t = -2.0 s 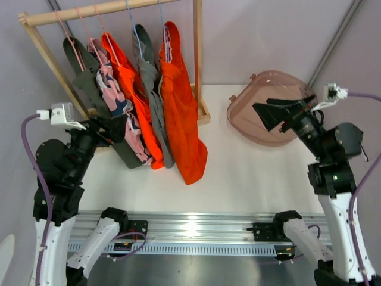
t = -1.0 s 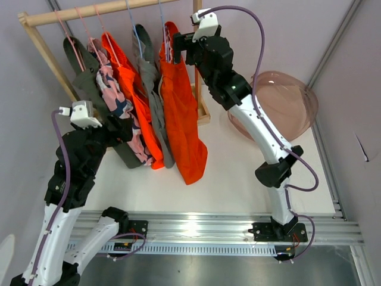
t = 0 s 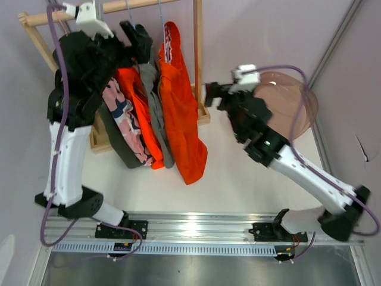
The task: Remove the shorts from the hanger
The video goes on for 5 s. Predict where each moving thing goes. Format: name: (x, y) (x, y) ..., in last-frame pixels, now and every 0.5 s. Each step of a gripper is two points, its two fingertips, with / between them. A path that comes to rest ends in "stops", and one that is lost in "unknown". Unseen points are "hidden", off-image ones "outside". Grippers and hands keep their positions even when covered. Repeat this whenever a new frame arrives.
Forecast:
dark orange shorts: (182, 110) (183, 110) (185, 111) (185, 111) (181, 108) (174, 106) (173, 111) (173, 116) (171, 122) (194, 133) (261, 93)
blue wire hanger: (166, 46) (166, 46) (167, 46) (167, 46) (168, 45) (162, 44) (166, 51) (162, 55) (152, 63) (154, 86) (146, 94)
robot's left gripper: (125, 43)/(151, 40) (171, 48)/(193, 48) (165, 45)/(186, 45) (167, 45)/(176, 45) (169, 44)/(169, 44) (161, 40)/(161, 40) (168, 49)/(168, 49) (162, 55)/(162, 55) (153, 52)/(153, 52) (156, 86)/(156, 86) (141, 89)/(141, 89)
robot's right gripper: (207, 83)/(233, 80) (245, 131)/(268, 133) (247, 139)/(269, 141) (248, 143)/(270, 145) (248, 146)/(270, 149) (231, 148)/(253, 147) (153, 123)/(177, 114) (155, 122)/(155, 122) (154, 178)/(154, 178) (200, 96)/(200, 96) (299, 33)/(299, 33)

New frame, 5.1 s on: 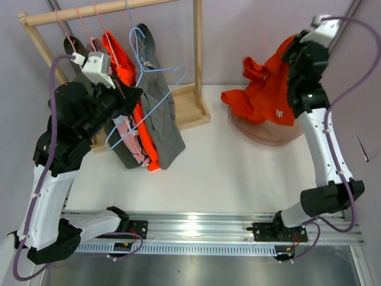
dark orange shorts: (268, 89) (261, 105) stops
grey shorts: (159, 104) (159, 104) (159, 104) (159, 104) (159, 104) (159, 104) (159, 104) (158, 102) (154, 94) (151, 96) (144, 93)
blue wire hanger: (145, 95) (153, 69) (165, 48) (160, 43) (169, 43) (166, 44) stops
blue wire hanger: (138, 48) (138, 48) (138, 48) (138, 48) (138, 48) (138, 48) (138, 48) (139, 46) (139, 40) (135, 44) (125, 45)
robot's left gripper: (141, 89)/(141, 89) (153, 67)/(153, 67) (165, 38)/(165, 38) (159, 39)/(159, 39) (150, 40)/(170, 38) (118, 32)/(141, 28) (133, 46)/(152, 43) (142, 46)/(142, 46) (138, 36)/(138, 36) (137, 43)/(137, 43) (128, 45)/(128, 45)
robot's right gripper: (293, 41)/(293, 41) (254, 104)/(274, 109) (241, 133)/(260, 137) (223, 156)/(243, 155) (220, 159)/(241, 158) (219, 161)/(240, 159) (224, 163)/(245, 161) (225, 166)/(246, 164) (214, 167)/(234, 162) (136, 127)/(161, 113) (132, 119)/(132, 119)

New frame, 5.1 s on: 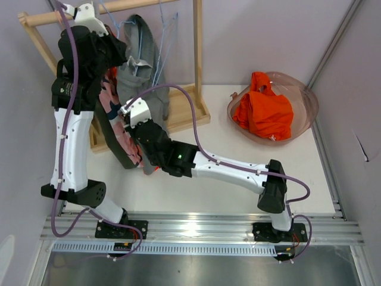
grey shorts: (143, 92) (150, 112) (159, 112) (224, 86) (261, 99) (264, 110) (271, 110) stops
bright orange shorts: (127, 102) (129, 104) (134, 106) (139, 108) stops
blue wire hanger: (165, 44) (168, 44) (170, 44) (171, 38) (170, 37) (168, 43) (165, 42) (168, 43) stops
blue wire hanger: (123, 45) (126, 64) (127, 73) (132, 88) (134, 89) (137, 67) (139, 46) (140, 45) (138, 48) stops
robot's left gripper: (124, 45)/(124, 45) (127, 50)/(127, 50) (127, 61)/(127, 61) (125, 80)/(125, 80) (128, 80)/(128, 80) (132, 51)/(132, 51) (137, 39)/(137, 39) (140, 45)/(140, 45) (130, 47)/(146, 45) (107, 53)/(128, 48) (99, 49)/(118, 44)
robot's right gripper: (134, 120)/(134, 120) (150, 170)/(150, 170) (167, 139)/(167, 139) (238, 48)/(238, 48) (296, 55)/(296, 55) (266, 117)/(285, 125) (257, 126)/(275, 134) (243, 130)/(262, 135) (238, 136)/(258, 140) (237, 139)/(258, 143) (239, 143)/(261, 147)

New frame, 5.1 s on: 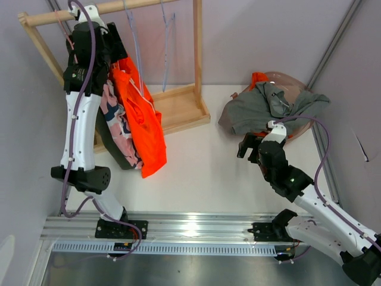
bright orange shorts: (141, 108) (139, 107) (135, 100) (132, 102) (130, 101) (132, 103) (143, 117) (173, 109) (219, 109) (254, 109) (256, 110)
pink patterned shorts: (114, 107) (114, 107) (111, 107) (109, 107) (107, 107) (109, 107) (114, 107) (122, 107) stops
pink wire hanger: (111, 52) (113, 51) (112, 43) (114, 50) (113, 54) (110, 62) (116, 79) (117, 110) (113, 92) (111, 73) (115, 54)
robot's left gripper: (102, 51)/(120, 45) (116, 54)/(116, 54) (115, 43)/(115, 43) (119, 53)/(119, 53) (117, 58)/(117, 58) (116, 60)/(116, 60) (122, 70)/(122, 70) (121, 103)/(121, 103) (121, 101)/(121, 101) (113, 60)/(113, 60) (123, 43)/(123, 43)
robot's right gripper: (240, 143)/(262, 147) (241, 144)/(262, 147) (217, 147)/(239, 144) (128, 139)/(152, 123) (116, 137)/(140, 123) (136, 152)/(136, 152) (147, 166)/(147, 166) (197, 70)/(197, 70) (302, 38)/(302, 38) (267, 108)/(287, 117) (251, 131)/(270, 138)

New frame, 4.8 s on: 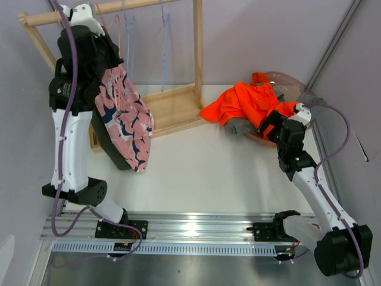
pink patterned shorts: (124, 110) (124, 110) (124, 110) (124, 110) (123, 109) (120, 105) (117, 98) (120, 101) (121, 102) (130, 112) (135, 111)
blue wire hanger: (130, 45) (136, 42) (139, 44) (141, 45) (142, 46) (141, 46) (138, 46) (136, 46) (135, 45) (139, 45) (141, 45)
pink wire hanger: (113, 57) (118, 50) (123, 49) (127, 48) (129, 48) (129, 48) (128, 48) (124, 49) (122, 49) (125, 49) (131, 46)
pink wire hanger: (95, 55) (95, 55) (95, 55) (95, 55) (94, 54) (92, 50) (90, 45) (97, 50) (99, 52) (103, 67) (104, 85)
robot's left gripper: (116, 48)/(116, 48) (122, 44)/(122, 44) (127, 52)/(127, 52) (101, 58)/(122, 53) (80, 60)/(100, 53) (94, 59)/(94, 59) (93, 43)/(93, 43) (105, 55)/(105, 55) (104, 55)/(104, 55) (106, 62)/(106, 62) (109, 77)/(109, 77)
robot's right gripper: (262, 121)/(281, 130) (240, 139)/(259, 144) (237, 142)/(256, 146) (235, 144)/(256, 148) (236, 145)/(257, 147) (238, 145)/(259, 147) (219, 149)/(240, 147) (113, 124)/(139, 111) (114, 133)/(116, 132) (147, 178)/(147, 178) (152, 128)/(152, 128)

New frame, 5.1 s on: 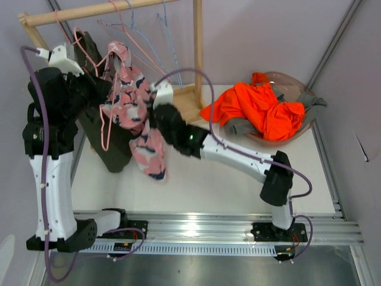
pink patterned shorts: (135, 111) (155, 110) (193, 99) (213, 97) (233, 97) (277, 83) (282, 98) stops
blue wire hanger: (170, 43) (169, 42) (168, 42) (169, 43) (169, 44) (169, 44) (155, 42) (156, 42) (158, 42) stops
blue wire hanger: (142, 45) (141, 46) (142, 46) (138, 47) (134, 48) (136, 48) (134, 48) (135, 47) (137, 47) stops
pink wire hanger: (132, 45) (131, 46) (131, 48) (126, 50) (121, 52) (128, 49) stops
pink wire hanger: (104, 87) (107, 91) (135, 137) (147, 145) (158, 152) (147, 142) (108, 115) (98, 91) (98, 66) (103, 60) (107, 56)
robot's left gripper: (110, 83)/(110, 83) (117, 87)/(117, 87) (145, 132)/(145, 132) (159, 158)/(159, 158) (165, 157)/(165, 157) (153, 143)/(153, 143) (116, 109)/(116, 109) (86, 74)/(86, 74) (99, 61)/(99, 61) (105, 47)/(105, 47) (112, 56)/(112, 56)
robot's right gripper: (151, 110)/(151, 110) (174, 109)/(174, 109) (205, 58)/(205, 58) (240, 43)/(240, 43) (280, 43)/(280, 43) (360, 19)/(360, 19) (298, 65)/(299, 66) (251, 98)/(268, 104) (253, 117)/(271, 124) (238, 132)/(256, 136) (222, 140)/(243, 141)

